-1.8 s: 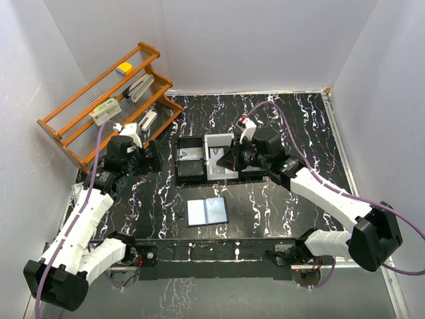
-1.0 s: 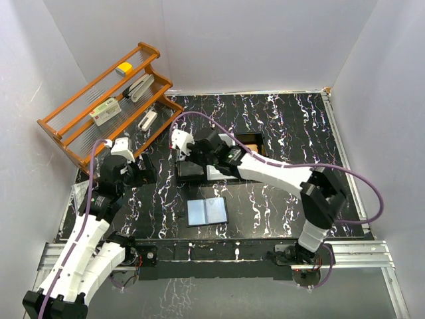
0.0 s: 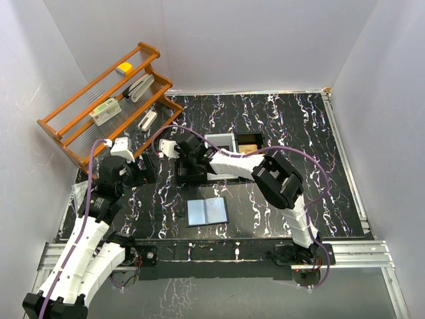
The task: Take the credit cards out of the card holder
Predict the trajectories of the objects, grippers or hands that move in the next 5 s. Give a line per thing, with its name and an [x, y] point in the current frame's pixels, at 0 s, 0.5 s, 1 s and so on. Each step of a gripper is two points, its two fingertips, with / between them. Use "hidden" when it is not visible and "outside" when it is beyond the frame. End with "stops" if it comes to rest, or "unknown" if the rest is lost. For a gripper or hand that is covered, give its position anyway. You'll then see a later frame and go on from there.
robot's left gripper: [133, 170]/[157, 167] [133, 170]/[157, 167] [134, 171]/[158, 168] [135, 170]/[159, 168] [137, 171]/[160, 169] [136, 171]/[160, 169] [162, 174]/[179, 172] [185, 200]/[201, 199] [187, 205]/[199, 204] [187, 214]/[192, 213] [189, 214]/[192, 214]
robot's right gripper: [190, 148]/[191, 147] [190, 149]/[191, 146] [191, 153]/[192, 146] [191, 156]/[194, 143] [189, 159]/[193, 143] [185, 147]/[199, 128] [209, 173]/[225, 170] [215, 205]/[223, 207] [215, 208]/[222, 211] [216, 210]/[222, 212] [213, 212]/[218, 214]

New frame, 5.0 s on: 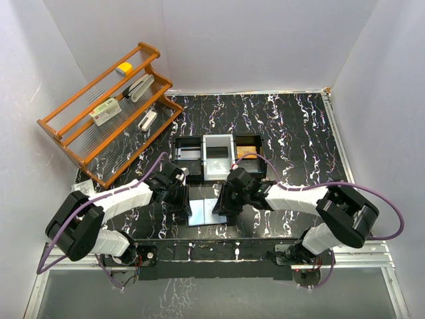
robot's left gripper: [189, 214]/[192, 214] [190, 214]/[192, 214] [187, 211]/[189, 210] [176, 207]/[181, 206] [188, 202]/[197, 201] [186, 213]/[197, 212] [188, 215]/[193, 215] stops
robot's right gripper: [213, 212]/[218, 214] [208, 210]/[213, 212] [192, 207]/[199, 209] [186, 209]/[198, 213] [206, 191]/[217, 195] [212, 202]/[222, 205] [214, 207]/[223, 209] [217, 209]/[223, 210] [213, 205]/[219, 207] [208, 205]/[214, 207] [211, 206]/[218, 207]

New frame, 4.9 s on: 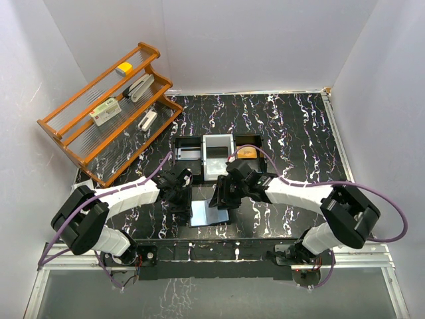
robot's right gripper: [209, 206]/[217, 208] [214, 205]/[219, 206] [217, 206]/[221, 206] [218, 206]/[221, 206] [216, 207]/[223, 206] [216, 210]/[224, 210] [217, 210]/[228, 209] [215, 209]/[221, 209] [214, 210]/[224, 209] [213, 211]/[224, 210] [212, 213]/[220, 212]

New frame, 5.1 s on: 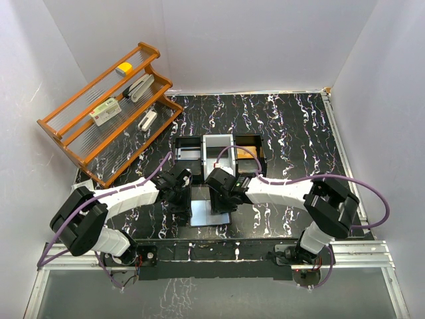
robot's left gripper: [188, 216]/[192, 215] [188, 216]/[192, 215] [188, 215]/[192, 215] [181, 209]/[186, 208] [183, 204]/[191, 203] [189, 206]/[197, 205] [192, 210]/[199, 209] [192, 213]/[197, 213] stops
robot's right gripper: [212, 213]/[220, 212] [207, 208]/[215, 209] [202, 208]/[210, 208] [191, 211]/[199, 212] [200, 207]/[208, 208] [198, 210]/[206, 212] [203, 210]/[211, 211] [203, 208]/[211, 209] [206, 209]/[213, 210] stops

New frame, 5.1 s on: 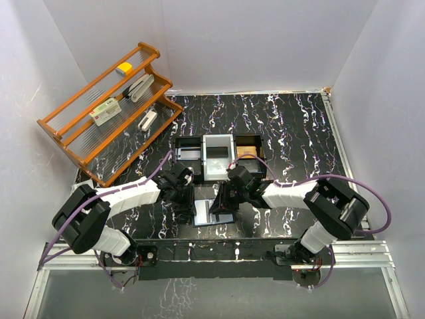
grey credit card with black stripe: [205, 212] [205, 212] [205, 212] [206, 211] [209, 210] [209, 210] [210, 210] [211, 210] stops
robot's left gripper: [192, 214]/[196, 213] [192, 214]/[196, 214] [192, 214]/[196, 214] [192, 214]/[196, 214] [190, 212]/[197, 212] [203, 208]/[208, 207] [203, 212]/[206, 212] stops

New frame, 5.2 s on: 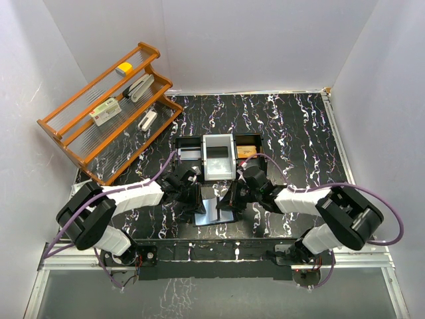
grey credit card with black stripe: [214, 209] [218, 206] [219, 201] [219, 193] [218, 177] [214, 163] [197, 156] hidden hidden hidden hidden
robot's left gripper: [202, 212]/[205, 212] [196, 211]/[200, 210] [209, 208]/[213, 207] [200, 212]/[204, 212] [182, 199]/[202, 198] [145, 184]/[168, 176] [133, 178]/[157, 171] [134, 177]/[159, 173] [132, 174]/[157, 170] [129, 174]/[154, 169] [129, 174]/[154, 169]
robot's right gripper: [217, 206]/[218, 207] [220, 204]/[221, 204] [223, 201]/[224, 202] [221, 191]/[222, 191] [220, 177]/[221, 176] [217, 165]/[218, 164] [190, 151]/[191, 150] [188, 152]/[189, 151] [188, 150]/[189, 149] [189, 150]/[189, 149] [188, 155]/[189, 149]

